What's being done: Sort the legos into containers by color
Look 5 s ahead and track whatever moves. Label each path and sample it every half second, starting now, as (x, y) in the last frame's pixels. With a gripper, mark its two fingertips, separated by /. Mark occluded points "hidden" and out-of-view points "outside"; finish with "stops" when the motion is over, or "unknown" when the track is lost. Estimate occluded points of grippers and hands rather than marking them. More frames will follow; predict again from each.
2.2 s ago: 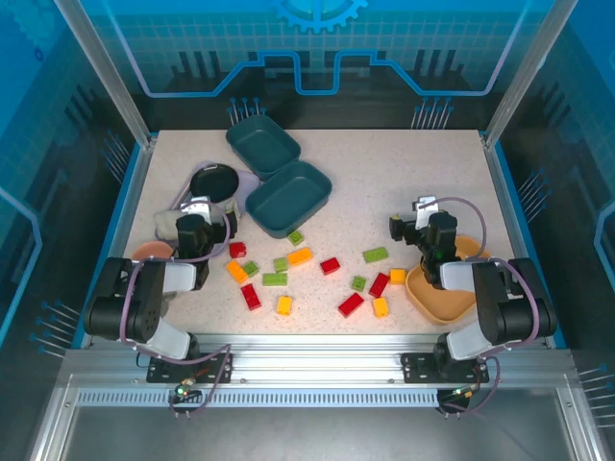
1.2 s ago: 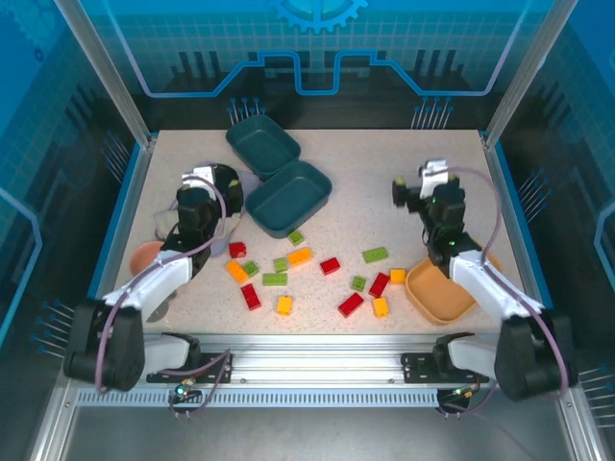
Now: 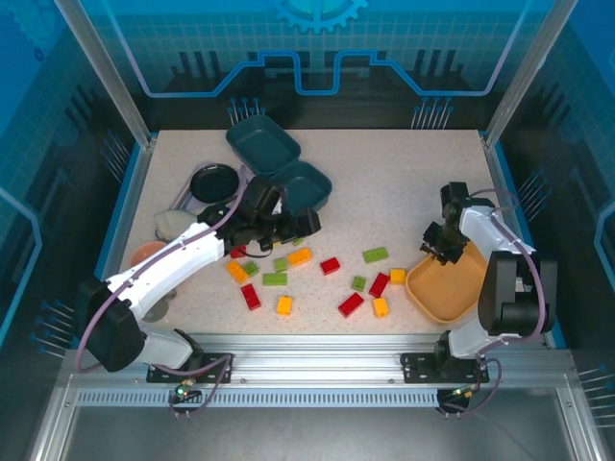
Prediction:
orange container: (450, 279) (435, 231) (424, 203) stops
teal container: (288, 199) (288, 199) (288, 199) (288, 199) (285, 201) (296, 199) (331, 188) (348, 185) (348, 185) (351, 186) (361, 189)
teal container: (263, 147) (263, 147) (263, 147) (263, 147) (262, 147) (260, 146) (260, 147) (260, 147) (264, 149) (283, 163) (299, 184)
small green lego brick: (295, 237) (295, 237) (295, 237) (295, 237) (298, 240) (308, 245) (317, 247) stops
robot's left gripper: (285, 238)/(316, 227) (301, 224)/(330, 213) (278, 209)/(306, 193) (231, 223)/(258, 202) (223, 232)/(250, 210) (223, 234)/(250, 212) (241, 216)/(266, 196) (267, 160)/(278, 151) (277, 163)/(282, 160) (299, 183)/(304, 181) (311, 212)/(314, 212)
robot's right gripper: (427, 254)/(433, 259) (430, 223)/(430, 224) (388, 195)/(399, 198) (325, 197)/(344, 200) (299, 216)/(314, 221) (316, 212)/(317, 212) (364, 190)/(366, 191) (360, 177)/(375, 179) (381, 177)/(397, 180) (394, 182)/(410, 187) (420, 194)/(431, 199)

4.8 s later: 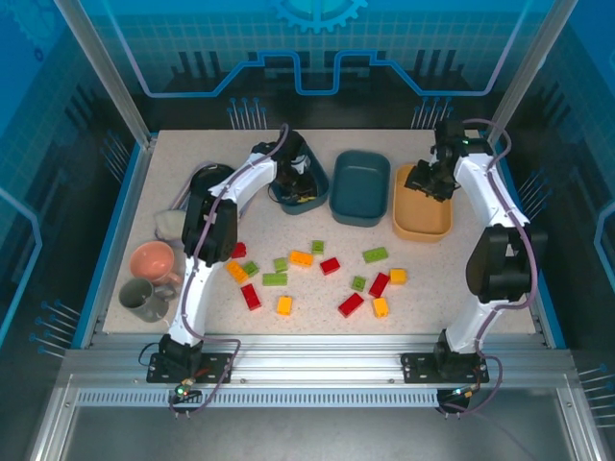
orange container: (423, 203) (423, 203) (415, 203) (405, 203) stops
teal container: (359, 188) (362, 189) (357, 189) (347, 191) stops
teal container: (298, 178) (302, 193) (296, 194) (288, 194) stops
long red lego brick: (379, 284) (379, 284) (379, 284) (379, 284) (379, 284) (379, 284) (380, 276) (388, 227) (391, 210) hidden (390, 211)
robot's left gripper: (309, 200)/(313, 198) (307, 218)/(311, 218) (291, 192)/(303, 191) (279, 192)/(300, 186) (278, 223)/(306, 215) (279, 260)/(306, 253) (279, 260)/(305, 252) (293, 241)/(319, 231) (305, 225)/(333, 213) (263, 252)/(290, 235) (217, 277)/(237, 254)
robot's right gripper: (411, 188)/(426, 195) (413, 201)/(421, 205) (391, 197)/(399, 200) (381, 191)/(391, 195) (384, 226)/(406, 233) (374, 280)/(395, 291) (375, 283)/(386, 289) (375, 229)/(383, 233) (386, 207)/(398, 212) (369, 188)/(391, 192) (311, 247)/(331, 237)

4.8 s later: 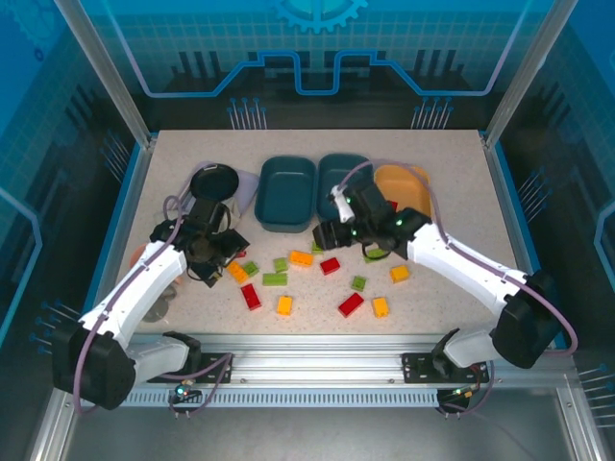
long orange lego brick: (236, 272) (236, 272) (234, 273) (233, 264) (252, 240) (272, 215) (287, 196) stops
robot's left gripper: (221, 274)/(242, 251) (223, 280)/(240, 262) (228, 281)/(239, 269) (228, 265)/(235, 257) (270, 188)/(279, 183) (280, 196)/(293, 191) (275, 189)/(301, 179) (261, 228)/(288, 216) (258, 234)/(284, 222) stops
robot's right gripper: (319, 234)/(340, 227) (297, 248)/(316, 236) (293, 250)/(311, 238) (297, 240)/(316, 231) (333, 197)/(354, 198) (348, 208)/(371, 211) (359, 240)/(386, 251) (367, 246)/(389, 263) (366, 242)/(383, 257) (369, 248)/(380, 258) (370, 253)/(372, 255)

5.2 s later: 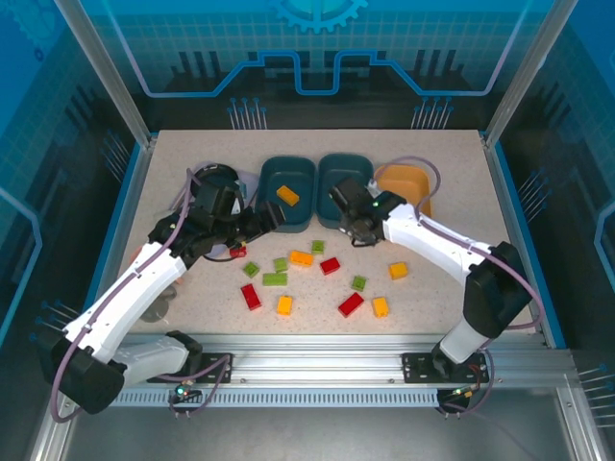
long orange lego brick: (301, 258) (301, 258) (301, 258) (301, 258) (301, 258) (301, 258) (298, 249) (293, 226) (287, 214) (282, 211) (278, 209)
robot's left gripper: (255, 232)/(280, 218) (255, 233)/(280, 218) (247, 237)/(272, 221) (228, 257)/(254, 238) (266, 279)/(283, 260) (293, 272)/(303, 249) (296, 271)/(301, 255) (291, 250)/(297, 241) (270, 202)/(278, 196) (274, 206)/(282, 201) (269, 208)/(288, 198)
robot's right gripper: (355, 227)/(358, 228) (346, 195)/(349, 195) (344, 197)/(358, 195) (328, 166)/(349, 165) (333, 253)/(352, 246) (347, 261)/(365, 252) (353, 261)/(371, 253) (349, 258)/(367, 251) (324, 216)/(348, 211) (326, 227)/(353, 223) (323, 256)/(349, 248)

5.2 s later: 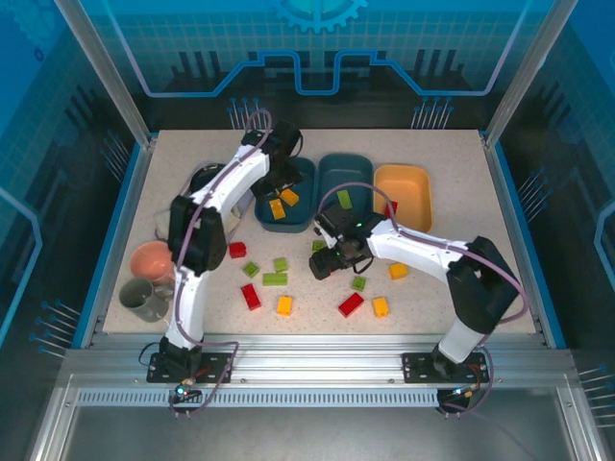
medium red lego brick: (330, 266) (330, 266) hidden hidden hidden (410, 226) stops
small green lego brick: (358, 283) (358, 283) (358, 283) (358, 283) (358, 283) (358, 283) (358, 283) (358, 283) (359, 283) (356, 267) (341, 215)
robot's left gripper: (267, 199)/(290, 186) (243, 227)/(271, 208) (241, 239)/(269, 221) (289, 235)/(317, 223) (328, 212)/(357, 202) (321, 215)/(351, 205) (266, 237)/(295, 223) (249, 276)/(277, 263) (253, 275)/(280, 261) (254, 271)/(282, 257) (262, 225)/(288, 209)
robot's right gripper: (320, 270)/(345, 258) (319, 270)/(339, 259) (326, 268)/(340, 262) (390, 212)/(406, 212) (400, 223)/(414, 223) (393, 211)/(416, 211) (356, 212)/(380, 206) (346, 283)/(372, 279) (353, 280)/(370, 283) (354, 268)/(363, 270) (334, 200)/(343, 201)

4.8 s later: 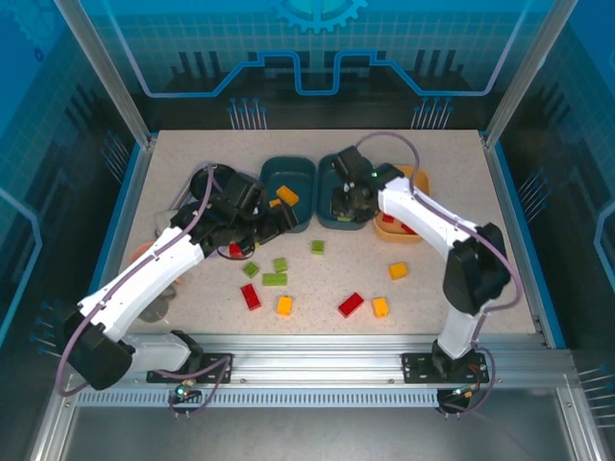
yellow-orange lego brick: (284, 305) (284, 305) (284, 305) (284, 305) (289, 294) (283, 206) (291, 211) stops
robot's left gripper: (263, 239)/(290, 224) (262, 230)/(288, 214) (265, 273)/(290, 265) (270, 308)/(294, 306) (284, 297)/(294, 296) (279, 210)/(289, 208) (288, 214)/(297, 212) (281, 206)/(304, 200) (195, 256)/(222, 235) (172, 293)/(198, 268) (170, 297)/(196, 273)
robot's right gripper: (339, 211)/(349, 212) (331, 210)/(342, 211) (333, 201)/(354, 201) (341, 259)/(361, 253) (346, 258)/(366, 252) (338, 207)/(360, 205) (324, 204)/(350, 205) (319, 216)/(344, 212) (242, 260)/(266, 244) (223, 261)/(250, 247) (230, 256)/(250, 247)

